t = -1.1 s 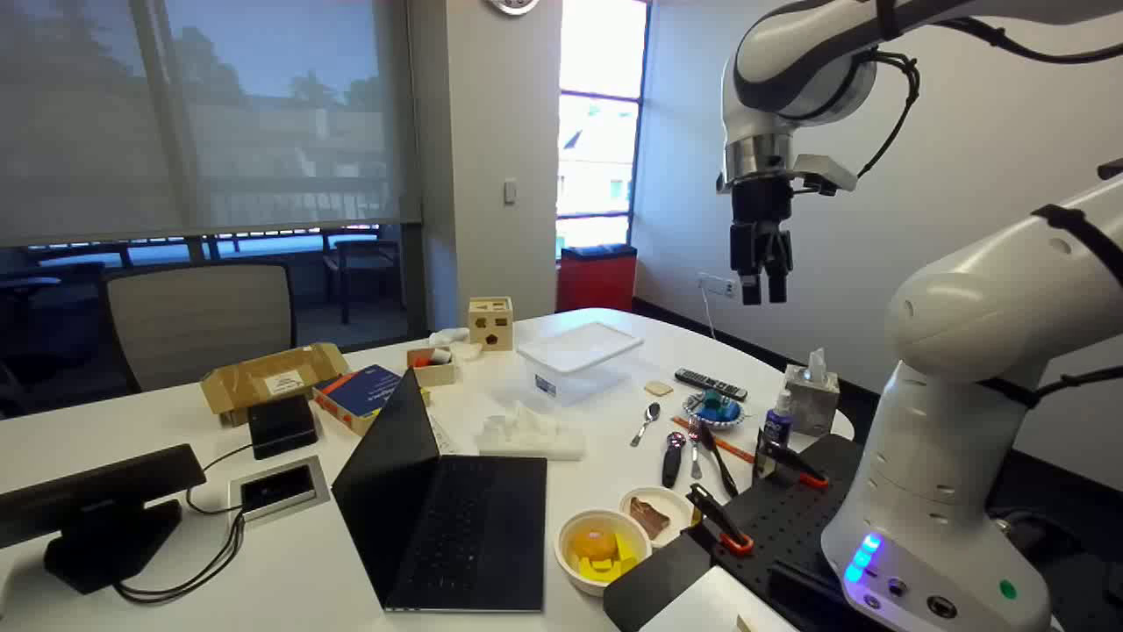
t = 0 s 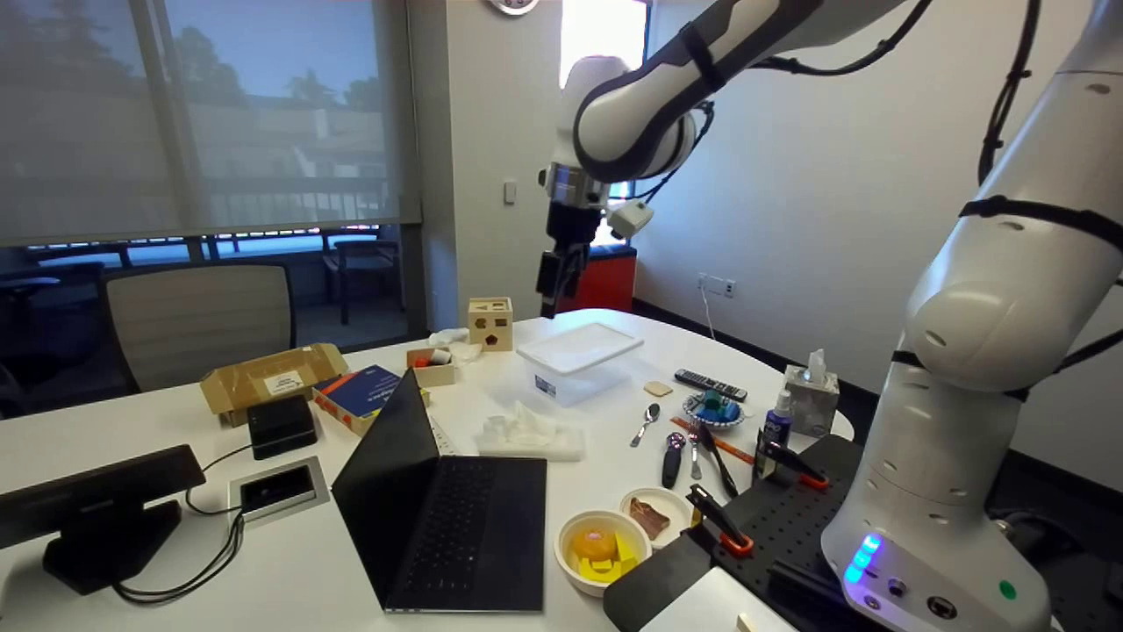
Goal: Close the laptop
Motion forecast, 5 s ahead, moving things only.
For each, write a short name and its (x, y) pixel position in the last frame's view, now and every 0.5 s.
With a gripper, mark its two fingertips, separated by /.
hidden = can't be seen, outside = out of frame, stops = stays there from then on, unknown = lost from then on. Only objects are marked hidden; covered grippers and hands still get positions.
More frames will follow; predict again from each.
silver and black laptop: (439, 511) (439, 511) (439, 511) (439, 511) (443, 511) (460, 509) (467, 511) (469, 516) (470, 522) stops
gripper: (569, 296)/(551, 315) (445, 321)/(426, 344) (371, 358)/(353, 383) (376, 396)/(357, 419) (400, 397)/(381, 417) (435, 401)/(411, 420) (462, 428)/(432, 445) (490, 445)/(455, 461) (510, 469)/(475, 485) (513, 474)/(477, 490) (494, 428)/(457, 440)

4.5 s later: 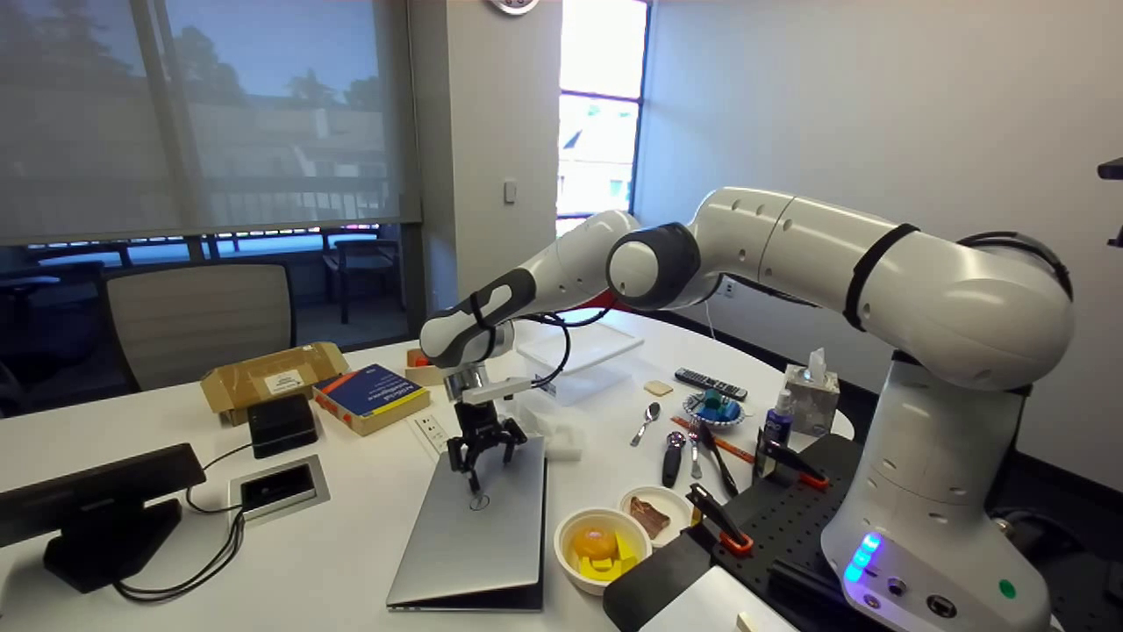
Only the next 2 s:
gripper: (513, 474)/(478, 490) (495, 434)/(459, 446) (486, 360)/(449, 368) (511, 321)/(474, 328) (535, 328)/(497, 337)

